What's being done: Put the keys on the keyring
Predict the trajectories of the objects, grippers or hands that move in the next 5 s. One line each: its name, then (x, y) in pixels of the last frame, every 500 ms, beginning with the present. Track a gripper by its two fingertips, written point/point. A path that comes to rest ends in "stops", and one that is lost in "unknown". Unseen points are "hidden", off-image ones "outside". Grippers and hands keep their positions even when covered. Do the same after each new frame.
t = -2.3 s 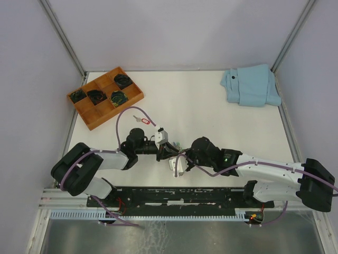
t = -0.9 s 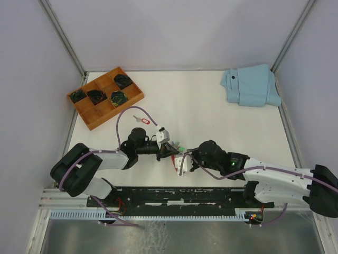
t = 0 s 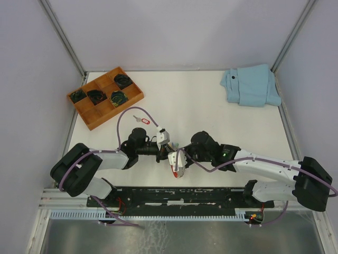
robot's left gripper: (178, 155)/(178, 155) (178, 155)/(178, 155) (178, 154)/(178, 154) (178, 153)/(178, 154) (179, 152)/(179, 154) (180, 152)/(180, 154) (169, 138)/(172, 142) (148, 130)/(160, 134) (151, 130)/(164, 134) (136, 122)/(149, 120) (133, 119)/(142, 117)
robot's right gripper: (178, 153)/(178, 150) (179, 153)/(179, 153) (182, 154)/(182, 154) (182, 152)/(182, 152) (181, 152)/(181, 152) (181, 152)/(181, 152) (185, 153)/(185, 153) (188, 149)/(189, 147) (188, 146)/(193, 140) (192, 146)/(205, 137) (195, 141)/(210, 132)

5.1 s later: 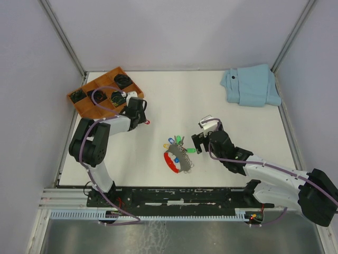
metal keyring with red handle and tagged keys: (177, 158) (177, 158) (177, 158) (177, 158) (177, 158) (177, 158) (175, 159) (171, 160) stops
key with red tag: (144, 121) (154, 123) (193, 136) (202, 138) (202, 138) hidden hidden (202, 138) stops
robot's left gripper: (135, 119)/(142, 117) (153, 119)/(154, 119) (195, 132)/(198, 132) (186, 130)/(196, 132) (168, 139)/(178, 141) (166, 148)/(172, 148) (162, 145)/(165, 145) (157, 140)/(164, 140) (159, 147)/(166, 147) (161, 152)/(167, 153) (162, 151)/(169, 151)
robot's right gripper: (195, 140)/(211, 132) (195, 140)/(211, 132) (201, 136)/(218, 129) (206, 135)/(223, 131) (195, 144)/(209, 137) (185, 154)/(193, 148) (176, 163)/(180, 159) (176, 159)/(179, 155) (175, 164)/(178, 160) (177, 159)/(177, 158) (177, 158)/(177, 158)

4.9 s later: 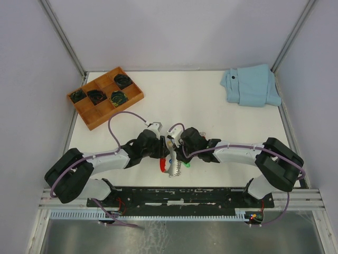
robot's left gripper: (163, 151)/(169, 152) (158, 147)/(165, 148) (157, 151)/(164, 152) (160, 150)/(166, 151) (160, 150)/(166, 151) (160, 150)/(166, 151) (160, 150)/(166, 151) (165, 154)/(171, 157) (168, 157)/(171, 159) stops
robot's right gripper: (177, 158)/(177, 158) (176, 154)/(176, 154) (176, 152)/(177, 150) (180, 153)/(182, 150) (179, 158)/(181, 156) (178, 157)/(179, 156) (178, 156)/(180, 154) (183, 156)/(187, 153) (177, 158)/(179, 156) (176, 158)/(179, 157) (175, 159)/(176, 159)

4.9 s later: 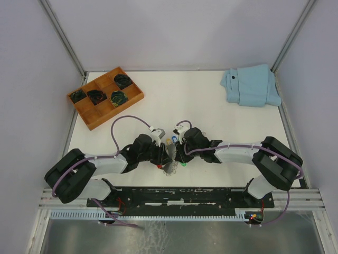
robot's left gripper: (168, 159)/(171, 160) (168, 158)/(171, 160) (168, 158)/(171, 159) (167, 159)/(170, 160) (163, 149)/(166, 150) (162, 138)/(165, 140) (169, 155)/(170, 156) (170, 152)/(172, 154) (171, 148)/(173, 152) (176, 151)/(176, 155) (175, 153)/(176, 156)
robot's right gripper: (175, 159)/(176, 158) (174, 159)/(175, 158) (174, 158)/(174, 158) (176, 159)/(176, 159) (174, 153)/(174, 153) (171, 143)/(171, 143) (176, 151)/(176, 151) (175, 152)/(175, 152) (177, 152)/(177, 152) stops

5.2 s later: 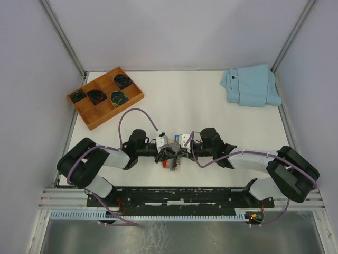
robot's right gripper: (177, 154)/(177, 154) (177, 155)/(177, 155) (179, 155)/(180, 150) (180, 155)/(181, 150) (176, 154)/(176, 150) (174, 155)/(175, 152) (181, 153)/(182, 150) (176, 155)/(178, 150) (177, 148)/(179, 145) (173, 149)/(175, 146) (173, 150)/(175, 147)

